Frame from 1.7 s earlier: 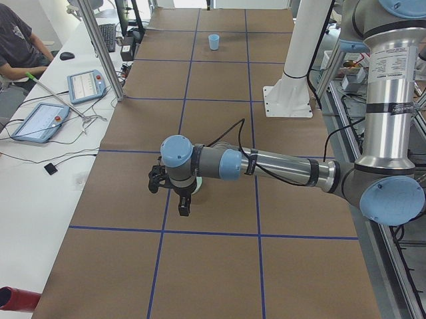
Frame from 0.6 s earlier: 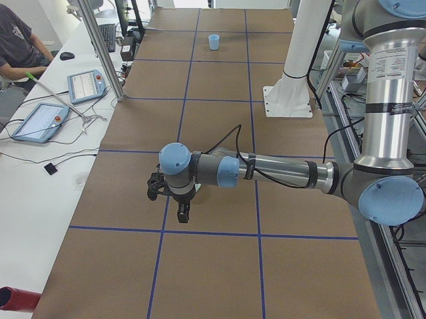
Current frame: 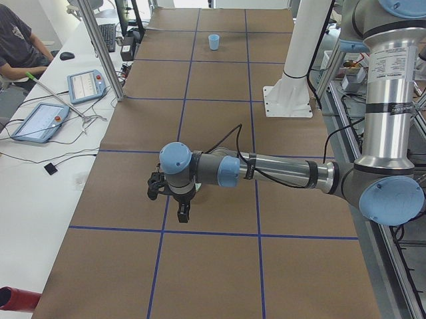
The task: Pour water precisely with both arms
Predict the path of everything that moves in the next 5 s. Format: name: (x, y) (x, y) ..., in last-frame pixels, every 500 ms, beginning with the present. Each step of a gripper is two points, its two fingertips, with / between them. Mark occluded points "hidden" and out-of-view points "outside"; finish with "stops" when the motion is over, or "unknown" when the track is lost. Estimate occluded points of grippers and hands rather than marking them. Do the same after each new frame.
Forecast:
pale green bowl: (189, 183) (189, 183) (189, 183) (189, 183) (189, 183) (189, 183) (189, 183) hidden hidden hidden (206, 95)
robot's left gripper: (186, 218)/(189, 195) (187, 218)/(190, 195) (187, 211)/(191, 190) (184, 206)/(187, 187) (184, 202)/(187, 184) (186, 201)/(189, 187) (186, 198)/(188, 189) (186, 171)/(186, 171) (193, 121)/(193, 121) (207, 102)/(207, 101) (209, 101)/(209, 101)

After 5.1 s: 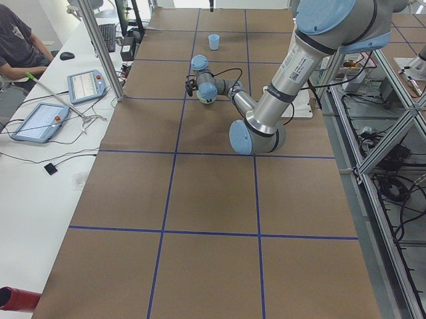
robot's left gripper: (209, 101)/(209, 101) (209, 101)/(209, 101) (210, 101)/(210, 101) (211, 103)/(209, 96) (211, 95)/(209, 86) stops
robot's right gripper: (213, 13)/(212, 9) (213, 13)/(212, 9) (213, 13)/(212, 9) (213, 13)/(212, 9) (215, 13)/(212, 9) (222, 21)/(215, 18) (224, 27)/(217, 23) (224, 35)/(218, 31) (225, 41)/(219, 36) (223, 44)/(217, 39) (220, 43)/(215, 38)

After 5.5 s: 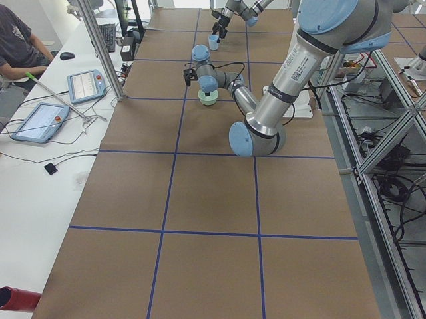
light blue cup: (214, 42) (214, 42) (214, 42) (213, 42) (213, 42) (213, 42) (212, 42) (209, 43) (203, 46) (204, 54) (206, 65)
robot's left gripper: (207, 96)/(206, 86) (207, 96)/(205, 86) (207, 96)/(205, 86) (207, 95)/(206, 85) (208, 94)/(206, 84) (208, 94)/(206, 84) (208, 95)/(206, 85) (208, 95)/(206, 85) (203, 96)/(201, 86) (198, 109)/(196, 98) (194, 117)/(192, 106)
robot's right gripper: (218, 44)/(213, 39) (218, 45)/(212, 40) (217, 45)/(212, 41) (217, 46)/(212, 42) (217, 47)/(211, 42) (216, 46)/(210, 41) (215, 46)/(210, 42) (213, 47)/(208, 44) (206, 50)/(202, 46) (208, 62)/(204, 57) (218, 76)/(213, 69)

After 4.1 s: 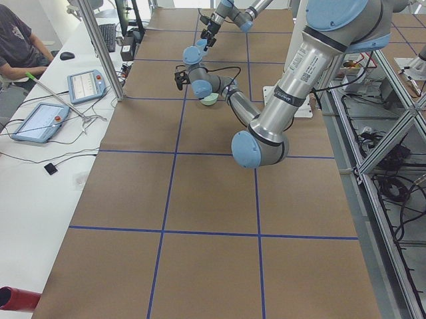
light blue cup: (202, 47) (204, 57) (207, 67) (209, 75) (207, 77) (206, 78) (204, 79) (202, 79) (202, 77) (203, 72) (205, 66)
robot's left gripper: (201, 98)/(199, 88) (197, 111)/(195, 100) (193, 119)/(192, 108) (193, 124)/(191, 112) (193, 126)/(191, 115) (191, 137)/(190, 125) stops
robot's right gripper: (205, 52)/(201, 47) (211, 66)/(207, 61) (219, 78)/(213, 71) (216, 84)/(209, 76) (215, 83)/(207, 76) (211, 81)/(202, 75) (211, 81)/(201, 76) (208, 78)/(198, 75) (205, 76)/(195, 76) (205, 76)/(196, 76) (210, 74)/(202, 68)

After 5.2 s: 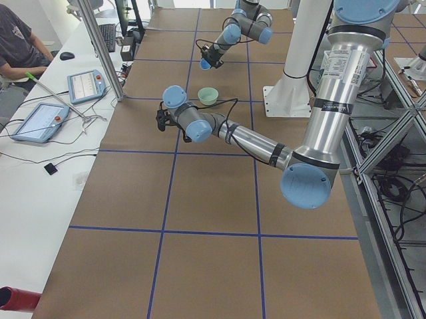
light blue cup: (206, 63) (206, 48) (207, 37) (209, 36) (211, 35) (212, 36) (213, 38) stops
robot's right gripper: (211, 67)/(204, 59) (209, 52)/(204, 44) (210, 42)/(206, 36) (212, 41)/(209, 36) (213, 39)/(211, 35) (213, 39)/(211, 35) (214, 42)/(212, 38) stops

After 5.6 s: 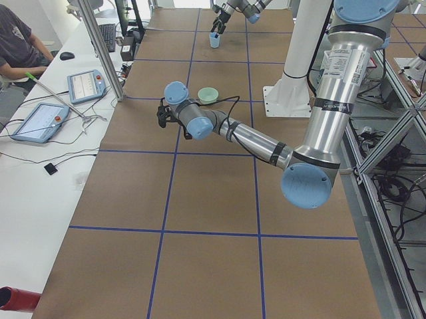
pale green bowl: (208, 96) (208, 96) (208, 96) (208, 96) (208, 96) (208, 96) (208, 96) hidden hidden hidden (210, 175)
robot's left gripper: (190, 136)/(189, 123) (190, 133)/(189, 119) (196, 121)/(194, 108) (200, 112)/(200, 100) (203, 105)/(203, 94) (207, 107)/(207, 98) (208, 104)/(208, 101) (204, 100)/(204, 99) (205, 130)/(205, 130) (205, 167)/(205, 167) (205, 183)/(205, 182)
robot's right gripper: (216, 39)/(212, 33) (213, 31)/(210, 26) (209, 23)/(206, 18) (209, 15)/(206, 9) (212, 13)/(208, 7) (211, 11)/(208, 6) stops

